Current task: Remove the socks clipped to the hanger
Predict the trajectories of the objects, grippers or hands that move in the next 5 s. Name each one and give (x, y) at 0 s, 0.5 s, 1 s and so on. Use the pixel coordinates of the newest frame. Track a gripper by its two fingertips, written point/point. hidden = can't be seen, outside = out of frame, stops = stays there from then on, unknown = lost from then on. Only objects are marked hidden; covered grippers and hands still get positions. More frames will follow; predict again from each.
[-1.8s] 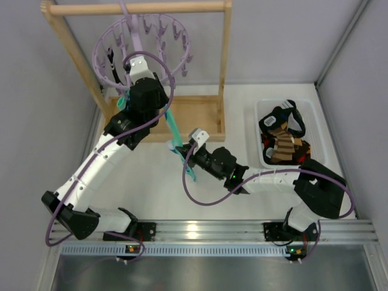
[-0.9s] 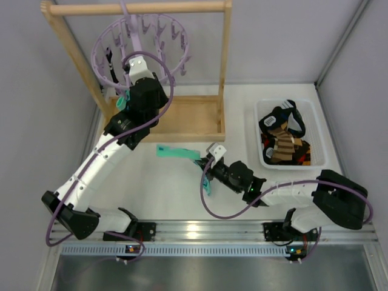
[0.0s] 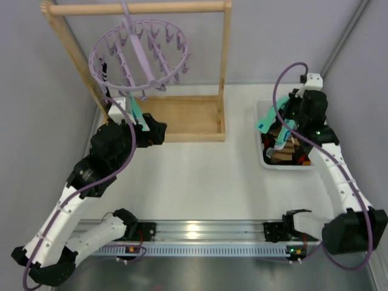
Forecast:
teal patterned sock: (138, 114) (140, 115) (136, 114) (137, 115) (137, 114) (136, 112) (134, 115) (132, 125) (156, 136) (157, 130) (149, 132)
black sock with white stripes: (106, 85) (117, 73) (112, 85) (117, 74) (114, 85) (115, 84) (115, 84) (117, 88) hidden hidden (114, 97)
robot's left gripper: (143, 125)/(166, 124) (113, 142)/(138, 139) (109, 144)/(134, 138) (89, 139)/(115, 130) (85, 146)/(110, 137) (94, 148)/(119, 140) (96, 147)/(121, 141) (91, 139)/(115, 129) (121, 112)/(147, 102) (125, 106)/(149, 96) (131, 106)/(155, 98)
robot's right gripper: (287, 103)/(287, 103) (293, 128)/(293, 128) (301, 97)/(322, 104) (197, 132)/(214, 121) (152, 135)/(168, 122) (142, 133)/(154, 121) (147, 128)/(147, 128) (152, 127)/(152, 127) (167, 153)/(167, 153) (164, 154)/(164, 154) (158, 155)/(158, 155)

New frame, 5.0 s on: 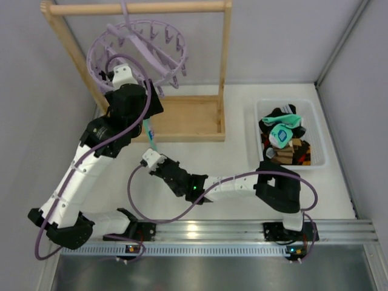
teal patterned sock: (149, 132) (150, 132) (149, 133) (150, 135) (187, 153) (231, 147) (276, 133) (276, 132) (280, 130) (286, 129) (286, 129)
black sock with white stripes: (114, 97) (117, 95) (109, 101) (114, 97) (116, 104) (118, 109) (120, 113) (113, 113) stops
round purple clip hanger: (137, 55) (145, 51) (138, 53) (141, 54) (140, 56) (141, 56) (142, 56) (140, 57) stops
robot's left gripper: (131, 106)/(155, 98) (130, 104)/(152, 98) (130, 103)/(149, 98) (136, 97)/(142, 95) (137, 104)/(161, 99) (120, 131)/(145, 127) (109, 147)/(133, 140) (96, 152)/(119, 141) (92, 153)/(115, 141) (80, 153)/(102, 138) (84, 156)/(106, 140)
robot's right gripper: (158, 155)/(158, 155) (157, 156)/(157, 156) (155, 158)/(155, 158) (154, 162)/(154, 162) (186, 161)/(186, 161) (268, 120)/(268, 120) (287, 120)/(287, 120) (277, 129)/(283, 131) (279, 112)/(300, 116) (190, 138)/(205, 127) (137, 130)/(149, 118)

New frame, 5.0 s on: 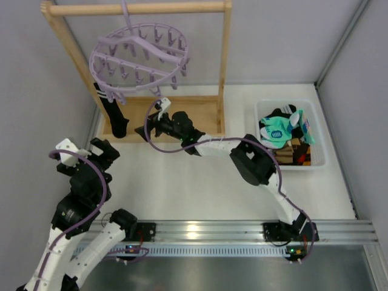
black sock with white stripes: (114, 112) (116, 111) (113, 109) (127, 113) (150, 121) (171, 133) (172, 134) (170, 134) (168, 137) (172, 137) (184, 143)
round purple clip hanger: (139, 58) (142, 56) (139, 58) (152, 52) (135, 63) (144, 54) (139, 57) (147, 55) (144, 55) (145, 53) (146, 52)
robot's left gripper: (84, 156)/(106, 140) (89, 155)/(110, 140) (94, 153)/(115, 140) (93, 153)/(114, 139) (100, 134)/(123, 125) (134, 113)/(154, 109) (154, 103)/(171, 103) (160, 97)/(176, 96) (156, 92)/(174, 91) (161, 91)/(173, 90) (164, 90)/(168, 89)
robot's right gripper: (135, 129)/(147, 117) (114, 128)/(123, 114) (117, 118)/(119, 115) (129, 128)/(129, 128) (158, 120)/(158, 120) (175, 137)/(175, 137) (176, 142)/(176, 142) (174, 146)/(174, 146) (174, 147)/(174, 147) (175, 148)/(175, 148) (176, 151)/(176, 151)

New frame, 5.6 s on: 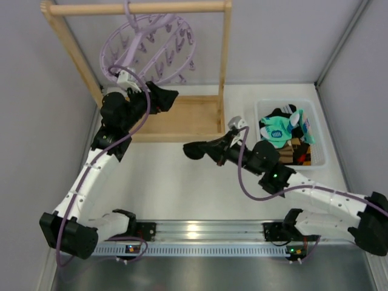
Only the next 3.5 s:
black sock with white stripes: (199, 150) (254, 133) (291, 124) (289, 126) stops
round purple clip hanger: (148, 51) (146, 53) (145, 54) (142, 56) stops
robot's left gripper: (161, 93)/(177, 91) (154, 123)/(170, 120) (150, 153)/(167, 153) (135, 156)/(154, 156) (118, 152)/(140, 147) (113, 147)/(135, 141) (114, 153)/(136, 149) (112, 153)/(135, 149)
robot's right gripper: (200, 144)/(200, 144) (278, 118)/(278, 118) (303, 113)/(303, 113) (292, 125)/(298, 128) (294, 107)/(314, 115) (288, 126)/(314, 127) (287, 147)/(314, 147) (292, 150)/(320, 151)

